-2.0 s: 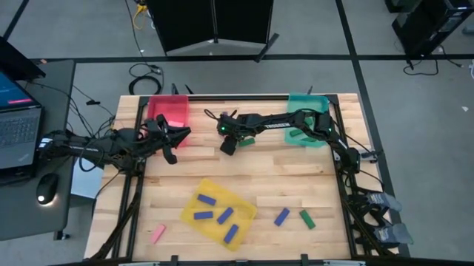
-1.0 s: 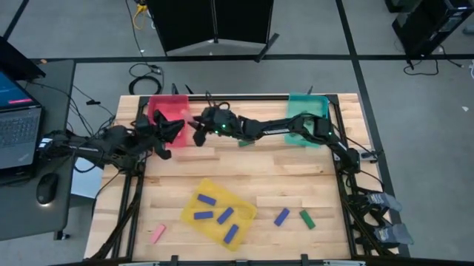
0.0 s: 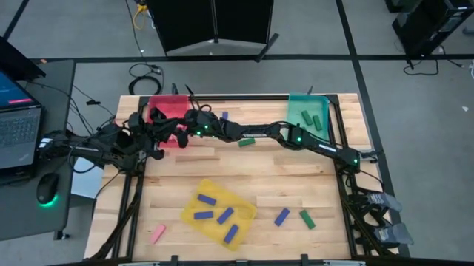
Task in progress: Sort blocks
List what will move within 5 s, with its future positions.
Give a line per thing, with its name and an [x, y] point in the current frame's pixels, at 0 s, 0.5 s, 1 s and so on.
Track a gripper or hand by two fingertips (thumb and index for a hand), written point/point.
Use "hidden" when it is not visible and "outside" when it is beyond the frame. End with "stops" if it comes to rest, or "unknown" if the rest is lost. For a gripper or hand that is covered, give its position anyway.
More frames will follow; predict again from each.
robot's left gripper: [178, 119]/[178, 121] [182, 121]/[181, 123] [184, 125]/[184, 127] [193, 131]/[193, 133] [198, 134]/[199, 135] [187, 172]/[188, 174] [156, 215]/[162, 223] [148, 230]/[159, 240] [151, 231]/[161, 240] [154, 233]/[160, 238] [156, 222]/[160, 225]
robot's right gripper: [168, 128]/[173, 120] [164, 124]/[169, 116] [191, 125]/[194, 121] [256, 128]/[259, 124] [286, 134]/[289, 131] [286, 136]/[289, 133] [287, 135]/[289, 131] [285, 134]/[288, 131] [285, 139]/[287, 135] stops

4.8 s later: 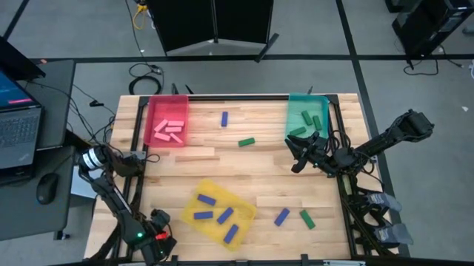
pink block: [161, 126] [161, 126] [161, 126] [161, 126] [168, 125] stops
pink block: hidden [190, 166] hidden hidden hidden [192, 115] [192, 115] hidden hidden hidden [192, 115]
pink tray: [167, 121] [167, 121] [167, 121] [167, 121] [175, 122] [179, 122] stops
robot's left gripper: [156, 233]/[160, 236] [177, 185]/[181, 188] [192, 126]/[196, 129] [178, 111]/[183, 113] [193, 112]/[201, 116] [199, 101]/[207, 105] [193, 97]/[200, 102] [193, 100]/[200, 105] [206, 108]/[213, 112] [221, 108]/[229, 112] [222, 108]/[230, 114]
robot's right gripper: [285, 140]/[287, 136] [285, 140]/[287, 136] [283, 142]/[285, 138] [283, 145]/[284, 140] [267, 154]/[269, 150] [249, 149]/[249, 144] [247, 146]/[247, 135] [247, 146]/[247, 139] [251, 133]/[251, 128] [290, 108]/[294, 104] [304, 116]/[315, 110]

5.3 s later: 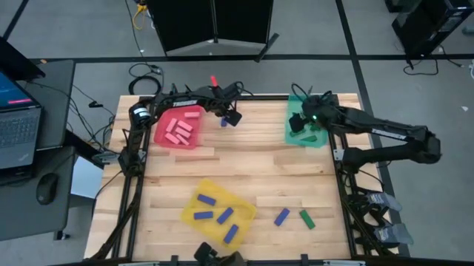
blue block: [224, 119] [224, 119] [224, 119] hidden [236, 159] hidden hidden hidden [218, 214] stops
green block: [307, 219] [307, 219] [307, 219] [307, 219] [307, 219] [307, 219] [307, 219] [307, 219] [307, 219] [310, 214] [314, 206]
robot's left gripper: [221, 111]/[229, 116] [221, 115]/[229, 120] [224, 120]/[228, 123] [232, 116]/[234, 119] [229, 162]/[230, 167] [217, 208]/[219, 213] [221, 207]/[227, 222] [261, 202]/[268, 219] [271, 197]/[278, 213] [278, 199]/[285, 214] [279, 202]/[286, 217]
robot's right gripper: [293, 114]/[308, 106] [282, 128]/[293, 118] [278, 130]/[289, 120] [274, 130]/[283, 119] [270, 142]/[277, 127] [279, 182]/[279, 164] [291, 209]/[290, 192] [308, 222]/[313, 209] [307, 224]/[314, 213] [309, 221]/[313, 214] [314, 193]/[314, 193]

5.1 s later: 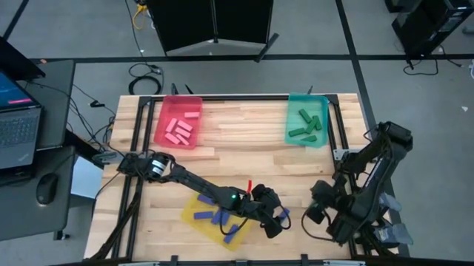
blue block: [281, 216] [282, 215] [283, 213] [284, 211] [284, 211] hidden hidden hidden hidden hidden [210, 230]
robot's left gripper: [279, 202]/[285, 217] [281, 208]/[287, 223] [278, 206]/[283, 220] [275, 205]/[278, 213] [278, 205]/[280, 210] [281, 196]/[283, 202] [227, 210]/[229, 216] [212, 213]/[216, 222] [232, 204]/[239, 225] [223, 174]/[230, 197] [213, 163]/[220, 186]
robot's right gripper: [312, 190]/[312, 190] [310, 188]/[313, 182] [308, 189]/[313, 180] [308, 189]/[313, 180] [307, 190]/[312, 181] [308, 192]/[313, 183] [311, 199]/[315, 190] [311, 201]/[322, 193] [305, 207]/[320, 201] [303, 208]/[319, 204] [302, 206]/[313, 203]

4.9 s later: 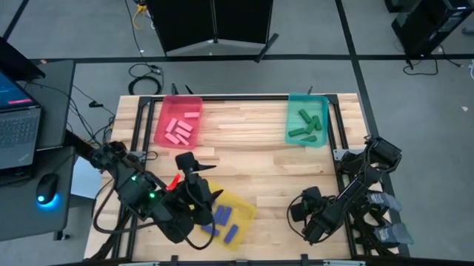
green block: hidden hidden [284, 185] [251, 151] [291, 115] hidden [291, 125] stops
robot's left gripper: [215, 166]/[222, 189] [192, 137]/[200, 162] [154, 100]/[162, 123] [185, 140]/[186, 150] [188, 136]/[188, 141] [189, 137]/[190, 138] [185, 131]/[185, 131] [188, 138]/[188, 138] [189, 140]/[189, 140] stops
robot's right gripper: [301, 206]/[314, 203] [303, 205]/[308, 204] [283, 189]/[288, 187] [250, 156]/[254, 152] [266, 126]/[271, 123] [295, 120]/[300, 120] [286, 122]/[298, 117] [284, 142]/[284, 142] [289, 152]/[289, 152] [297, 155]/[297, 155] [298, 160]/[297, 160]

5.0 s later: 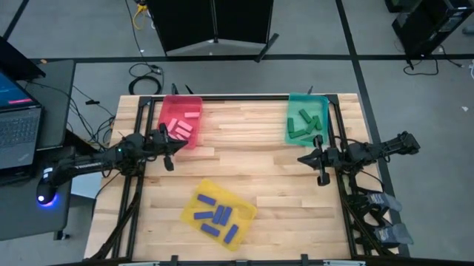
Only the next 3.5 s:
human hand: outside outside outside [1, 244]/[4, 232] [30, 194]/[39, 178] stops

